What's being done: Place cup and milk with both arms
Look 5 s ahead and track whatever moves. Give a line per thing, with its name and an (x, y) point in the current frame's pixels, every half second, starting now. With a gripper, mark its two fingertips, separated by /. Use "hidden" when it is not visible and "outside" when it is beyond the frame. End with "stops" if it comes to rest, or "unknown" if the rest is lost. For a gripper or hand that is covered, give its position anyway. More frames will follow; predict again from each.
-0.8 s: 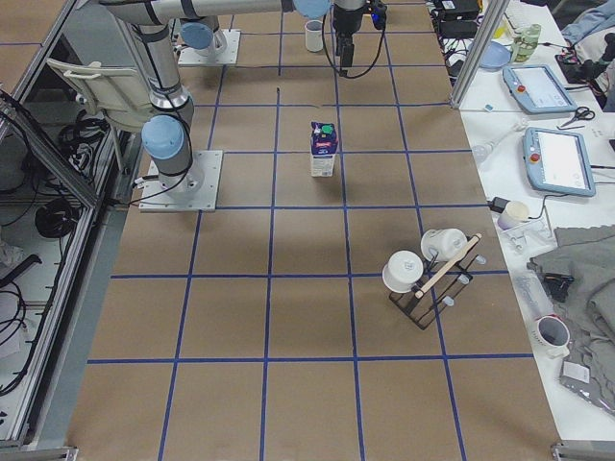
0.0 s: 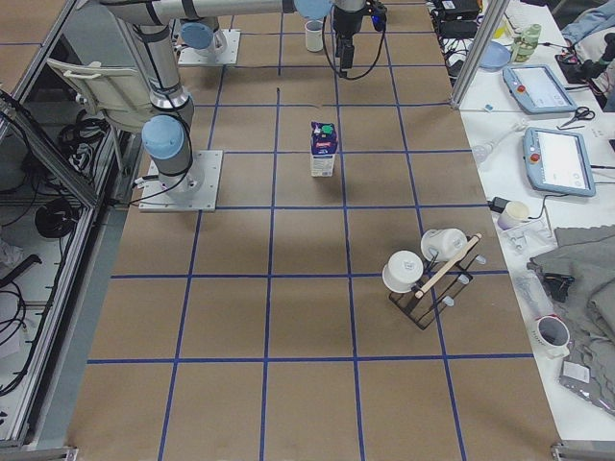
blue and white milk carton: (323, 150) (323, 150) (323, 150) (323, 150) (323, 150) (323, 150) (323, 150) (323, 150) (325, 145) (329, 136) (334, 127)
right gripper: (344, 77)/(344, 70) (344, 77)/(344, 70) (344, 77)/(344, 70) (344, 78)/(344, 71) (345, 81)/(345, 74) (342, 98)/(342, 91) (338, 126)/(338, 118) (330, 138)/(330, 129) (328, 136)/(328, 127) (331, 123)/(331, 115) (335, 110)/(335, 103)

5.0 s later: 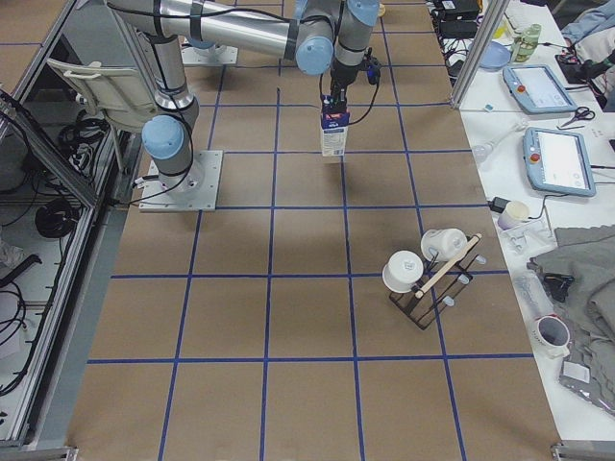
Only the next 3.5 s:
blue and white milk carton: (333, 128) (342, 117) (350, 107) (356, 102) (361, 102) stops
right gripper: (334, 110)/(334, 104) (342, 100)/(342, 94) (351, 90)/(351, 84) (357, 85)/(357, 80) (362, 85)/(362, 80) stops

